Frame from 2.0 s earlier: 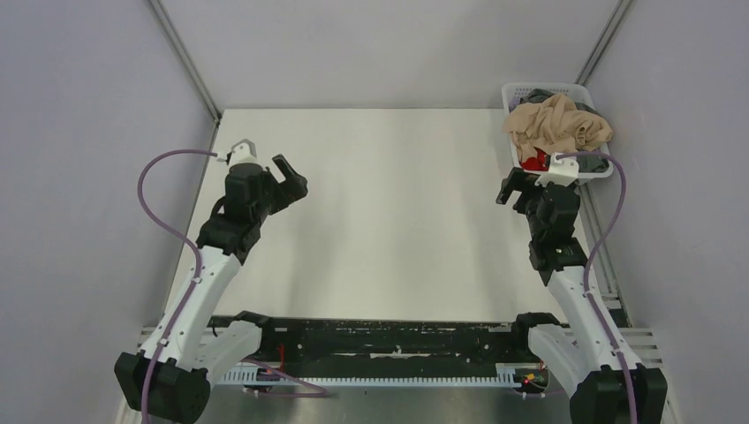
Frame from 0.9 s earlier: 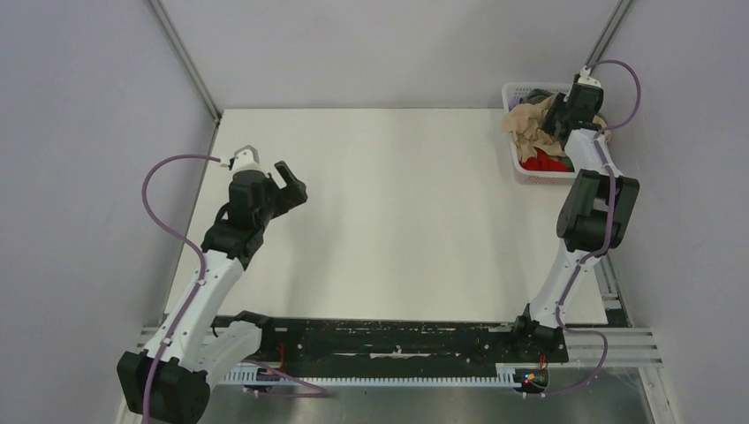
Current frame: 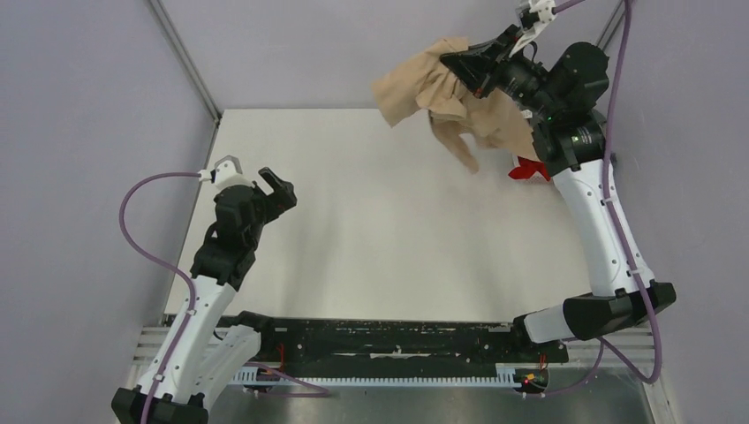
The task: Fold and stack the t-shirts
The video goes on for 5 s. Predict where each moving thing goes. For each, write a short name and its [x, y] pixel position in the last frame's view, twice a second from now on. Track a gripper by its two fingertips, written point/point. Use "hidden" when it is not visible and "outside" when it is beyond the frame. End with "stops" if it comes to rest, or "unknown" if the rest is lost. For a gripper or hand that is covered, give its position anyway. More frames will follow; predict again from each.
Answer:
tan t-shirt: [463, 103] [408, 162] [399, 201] [405, 212] [405, 212] [405, 212] [405, 210] [405, 209] [395, 208] [376, 193] [416, 184]
robot's left gripper: [260, 199]/[289, 183] [255, 205]/[283, 186] [283, 224]/[310, 207] [310, 246]/[332, 232] [325, 242]/[333, 237] [325, 236]/[325, 236] [323, 229]/[323, 229] [322, 229]/[322, 229] [308, 215]/[308, 215] [284, 158]/[284, 158] [160, 113]/[160, 113]
robot's right gripper: [447, 53]/[449, 52] [415, 73]/[416, 72] [470, 196]/[505, 193] [440, 215]/[472, 203] [436, 216]/[468, 203] [426, 222]/[457, 206] [407, 245]/[435, 228] [407, 239]/[431, 228] [437, 229]/[438, 229] [480, 168]/[481, 168] [599, 56]/[601, 55]

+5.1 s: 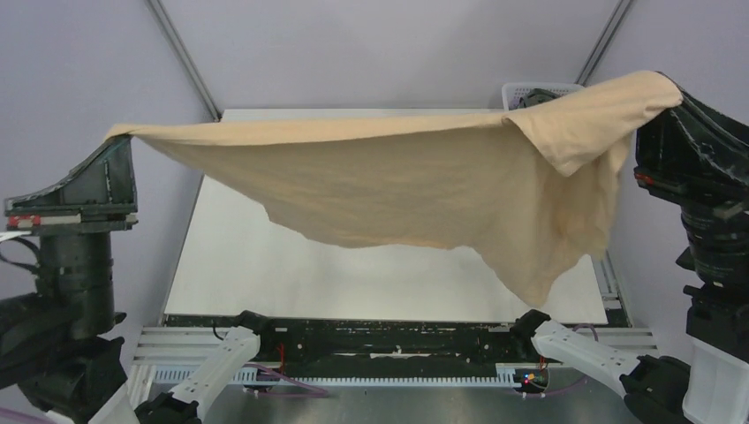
tan t-shirt: [431, 182] [368, 241] [387, 256] [389, 258] [389, 257] [389, 256] stops
robot's left gripper: [124, 125]/[124, 125] [205, 117]/[205, 117] [254, 177]/[279, 159] [290, 189]/[316, 171] [296, 226]/[321, 210] stops
robot's right gripper: [644, 65]/[647, 64] [522, 79]/[524, 78] [443, 148]/[473, 136] [418, 169]/[447, 155] [410, 198]/[436, 189] [443, 172]/[471, 168] [434, 161]/[462, 154] [406, 167]/[430, 159] [401, 158]/[424, 150] [395, 116]/[420, 109] [405, 144]/[431, 134]

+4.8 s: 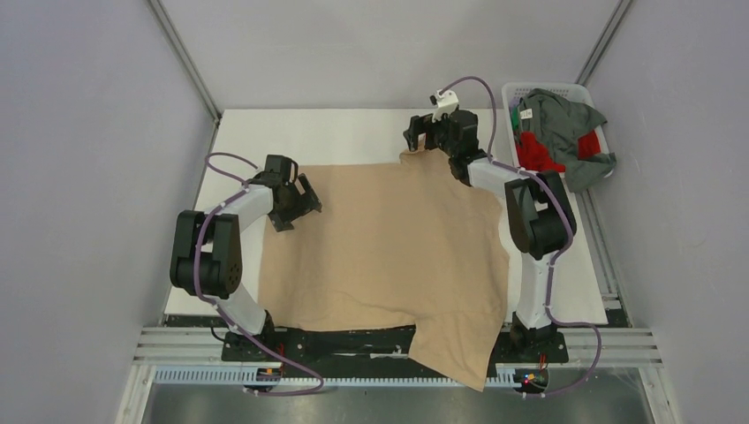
tan t-shirt: [389, 251] [389, 251] [389, 251] [389, 249] [389, 247] [391, 238] [393, 206] stops
robot's left gripper: [294, 226]/[319, 210] [293, 225]/[319, 210] [293, 225]/[319, 210] [290, 223]/[316, 208] [282, 220]/[310, 205] [290, 211]/[315, 197] [295, 174]/[318, 159] [285, 190]/[311, 172] [264, 275]/[289, 252] [272, 285]/[285, 269] [272, 275]/[277, 268]
robot's right gripper: [405, 133]/[432, 123] [397, 158]/[422, 151] [387, 149]/[411, 145] [395, 141]/[422, 135] [433, 192]/[464, 186] [440, 189]/[470, 186] [438, 154]/[467, 154] [465, 171]/[498, 171] [469, 198]/[502, 200] [461, 197]/[492, 197] [460, 197]/[491, 197]

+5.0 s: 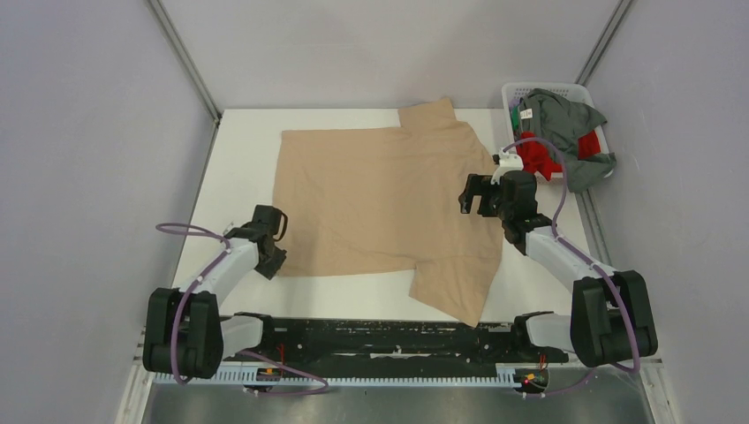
tan t-shirt: [393, 206] [393, 205] [393, 205] [393, 205] [390, 205] [386, 204] [383, 196] [382, 188] [382, 187] [382, 187] [385, 197]
robot's left gripper: [272, 273]/[276, 268] [273, 262]/[273, 262] [269, 258]/[269, 258] [269, 257]/[269, 257] [259, 261]/[259, 261] [259, 268]/[259, 268] [264, 240]/[264, 240] [269, 214]/[269, 214] [261, 205]/[281, 182] [283, 207]/[305, 186] [291, 226]/[313, 206]
robot's right gripper: [460, 197]/[491, 197] [456, 197]/[488, 195] [425, 270]/[451, 249] [440, 319]/[453, 300] [447, 313]/[448, 312] [436, 288]/[437, 287] [443, 228]/[444, 227] [449, 198]/[449, 197] [439, 158]/[469, 150] [430, 205]/[458, 196] [437, 229]/[466, 223]

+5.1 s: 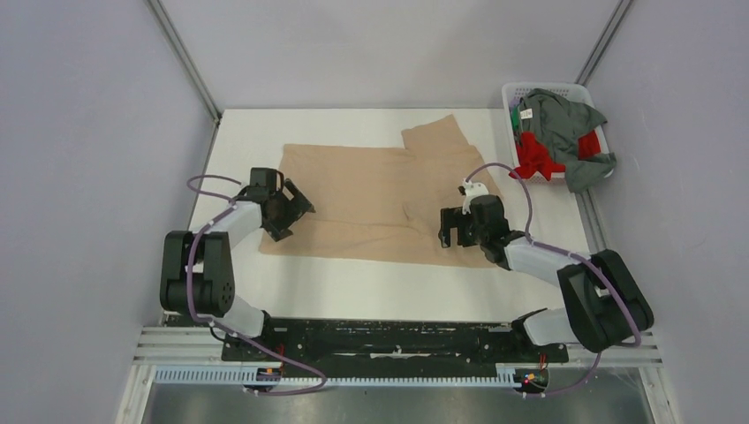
tan t-shirt: [386, 199] [395, 222] [398, 233] [398, 235] [398, 235] [398, 235] [398, 236] [398, 237] [397, 238] [396, 244] [396, 251]
robot's left gripper: [292, 233]/[313, 212] [297, 265]/[318, 244] [291, 283]/[313, 260] [282, 263]/[305, 240] [275, 204]/[296, 183] [279, 193]/[294, 179] [283, 191]/[287, 188] [288, 190]/[288, 190] [291, 190]/[291, 190] [290, 189]/[290, 189] [283, 209]/[283, 209]
robot's right gripper: [440, 235]/[470, 229] [457, 257]/[488, 255] [461, 265]/[493, 265] [459, 247]/[491, 246] [426, 165]/[457, 162] [420, 135]/[448, 130] [420, 139]/[447, 135] [428, 149]/[450, 146] [443, 153]/[443, 153] [453, 163]/[454, 163] [460, 183]/[460, 183]

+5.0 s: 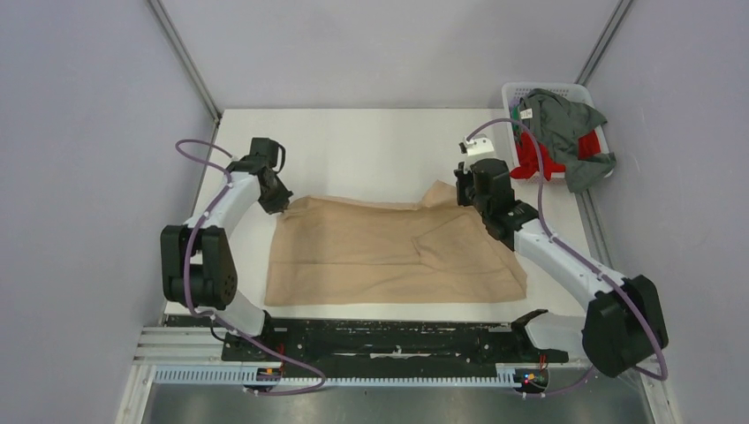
tan t-shirt: [396, 251] [396, 260] [396, 260] [396, 260] [396, 260] [396, 260] [396, 260] [391, 256] [381, 241] [368, 216] [372, 214]
robot's left gripper: [283, 208]/[283, 208] [281, 224]/[281, 224] [267, 244]/[286, 229] [259, 228]/[282, 203] [295, 243]/[321, 226] [295, 244]/[321, 228] [295, 244]/[321, 227] [295, 245]/[321, 229] [303, 262]/[332, 249] [327, 277]/[359, 271] [363, 287]/[395, 290]
robot's right gripper: [459, 182]/[460, 182] [463, 217]/[463, 216] [458, 252]/[462, 249] [433, 285]/[455, 265] [424, 263]/[451, 247] [408, 279]/[430, 262] [393, 306]/[408, 280] [428, 272]/[456, 266] [426, 217]/[453, 218] [389, 159]/[411, 159] [362, 145]/[381, 143]

